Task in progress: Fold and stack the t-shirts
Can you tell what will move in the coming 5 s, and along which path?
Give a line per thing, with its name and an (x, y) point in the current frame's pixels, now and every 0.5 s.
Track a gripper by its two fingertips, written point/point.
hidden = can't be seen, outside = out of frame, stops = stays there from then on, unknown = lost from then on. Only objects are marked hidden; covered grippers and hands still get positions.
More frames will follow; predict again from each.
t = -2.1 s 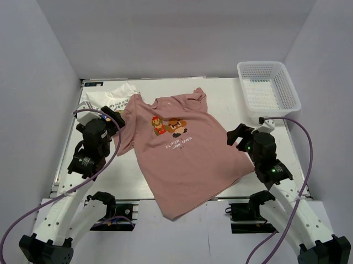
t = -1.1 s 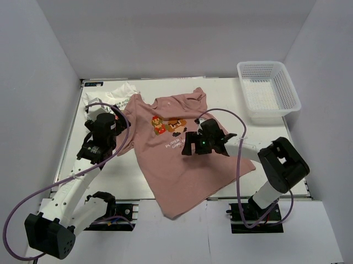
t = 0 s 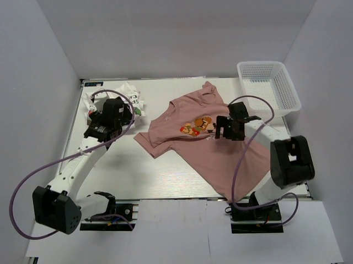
stack of folded shirts topped by a white printed t-shirt: (115, 107) (116, 108) (114, 106) (111, 99) (106, 93) (104, 93) (100, 94) (99, 94) stops
robot's left gripper: (108, 122)/(125, 113) (93, 121)/(107, 110) (91, 123)/(102, 112) (85, 108)/(94, 96) (79, 102)/(88, 90) (75, 105)/(83, 92) (71, 109)/(78, 96) (65, 93)/(75, 79) (102, 129)/(114, 118) (104, 116)/(115, 109) (104, 112)/(116, 106)
robot's right gripper: (216, 137)/(232, 139) (207, 138)/(222, 136) (208, 140)/(223, 139) (208, 141)/(223, 140) (207, 136)/(222, 135) (208, 132)/(224, 131) (209, 135)/(225, 134) (208, 134)/(223, 132) (207, 138)/(222, 136) (209, 139)/(224, 137) (209, 140)/(224, 138)

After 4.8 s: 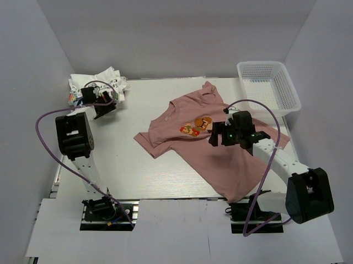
pink t-shirt with pixel-art print: (216, 139) (216, 139) (216, 139) (216, 139) (197, 130) (180, 120) (177, 118) (177, 118) (176, 121) (177, 130) (177, 132)
robot's left gripper: (103, 114)/(114, 108) (114, 111)/(126, 104) (153, 108)/(166, 108) (178, 107)/(190, 112) (151, 103)/(165, 102) (132, 100)/(146, 97) (122, 112)/(138, 105) (100, 136)/(113, 122) (101, 138)/(115, 125) (106, 137)/(120, 125) (124, 118)/(140, 112)
robot's right gripper: (209, 141)/(224, 139) (212, 140)/(227, 140) (222, 144)/(238, 149) (224, 156)/(241, 159) (214, 149)/(230, 149) (201, 127)/(216, 126) (164, 137)/(175, 125) (131, 157)/(138, 144) (142, 154)/(142, 154) (161, 179)/(163, 176) (169, 152)/(183, 143)

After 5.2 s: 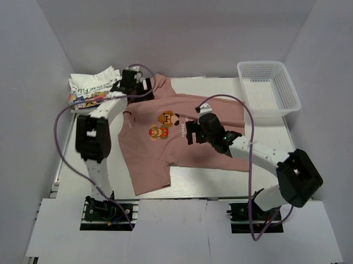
pink t-shirt with pixel-art print: (177, 132) (178, 132) (178, 131) (180, 131) (183, 132) (185, 134) (185, 134) (184, 133) (180, 128) (178, 124) (178, 124)
robot's left gripper: (138, 100)/(153, 97) (150, 97)/(163, 104) (147, 89)/(156, 98) (145, 86)/(153, 91) (134, 83)/(143, 84) (130, 84)/(144, 84) (153, 90)/(168, 91) (148, 104)/(162, 102) (138, 97)/(151, 93) (138, 102)/(152, 98) (129, 158)/(144, 149)
robot's right gripper: (187, 136)/(203, 132) (196, 143)/(211, 140) (197, 141)/(211, 139) (200, 140)/(214, 139) (207, 142)/(221, 143) (208, 146)/(223, 146) (211, 135)/(226, 136) (212, 114)/(226, 118) (210, 101)/(223, 105) (208, 101)/(223, 104) (216, 124)/(231, 130)

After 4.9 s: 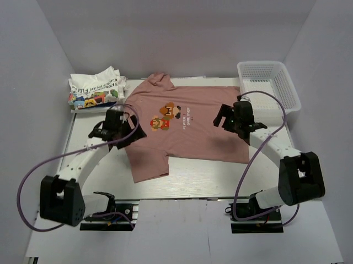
pink t-shirt with pixel-art print: (178, 124) (178, 124) (178, 124) (179, 123) (180, 120) (182, 115) (183, 111) (184, 110) (183, 111) (182, 117) (180, 137)
robot's left gripper: (131, 143)/(145, 136) (130, 184)/(144, 175) (140, 178)/(140, 178) (142, 171)/(142, 171) (149, 155)/(149, 155) (149, 122)/(149, 122) (145, 96)/(145, 96) (136, 94)/(150, 89) (139, 109)/(152, 104) (136, 133)/(149, 126) (130, 158)/(144, 149)
robot's right gripper: (214, 121)/(229, 126) (219, 128)/(234, 134) (226, 144)/(241, 152) (234, 158)/(249, 167) (241, 159)/(241, 159) (239, 142)/(239, 142) (240, 123)/(240, 123) (231, 110)/(247, 117) (217, 121)/(232, 125) (218, 134)/(233, 139) (225, 155)/(240, 162)

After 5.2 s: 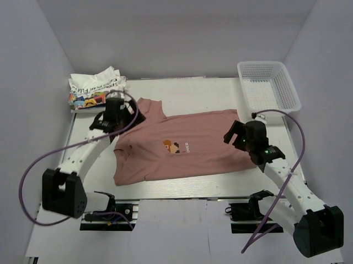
pink t-shirt with pixel-art print: (180, 145) (180, 145) (180, 145) (180, 145) (180, 145) (180, 146) (182, 149) (183, 154) stops
robot's left gripper: (130, 127)/(144, 118) (134, 92)/(149, 87) (134, 101)/(145, 98) (140, 101)/(140, 101) (139, 106)/(139, 106) (140, 105)/(140, 105) (137, 121)/(137, 121) (128, 141)/(128, 141) (128, 167)/(136, 160) (131, 159)/(145, 150) (145, 145)/(160, 140)
robot's right gripper: (225, 136)/(241, 142) (226, 115)/(243, 121) (222, 113)/(238, 118) (222, 108)/(237, 114) (218, 106)/(231, 111) (227, 114)/(227, 114) (234, 119)/(234, 119) (238, 127)/(238, 127) (236, 142)/(239, 144) (234, 144)/(249, 153) (233, 144)/(248, 153)

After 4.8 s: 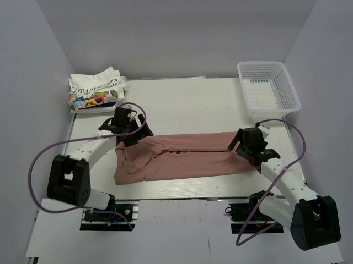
pink t-shirt with pixel-art print: (184, 156) (184, 156) (184, 156) (184, 156) (184, 156) (184, 157) (184, 157) (185, 156) (186, 155) (190, 138) (191, 135)
robot's left gripper: (138, 142)/(153, 135) (155, 148)/(169, 144) (166, 174)/(181, 174) (154, 152)/(171, 151) (149, 168)/(167, 166) (151, 157)/(168, 156) (140, 152)/(157, 148) (136, 153)/(152, 147) (143, 148)/(159, 143) (170, 102)/(184, 99) (193, 92)/(203, 90)
robot's right gripper: (232, 145)/(247, 153) (233, 145)/(248, 153) (234, 146)/(249, 154) (233, 145)/(248, 153) (232, 145)/(248, 153) (235, 147)/(250, 155) (239, 143)/(254, 151) (249, 138)/(264, 148) (224, 139)/(238, 145) (208, 157)/(222, 160) (182, 174)/(194, 171)

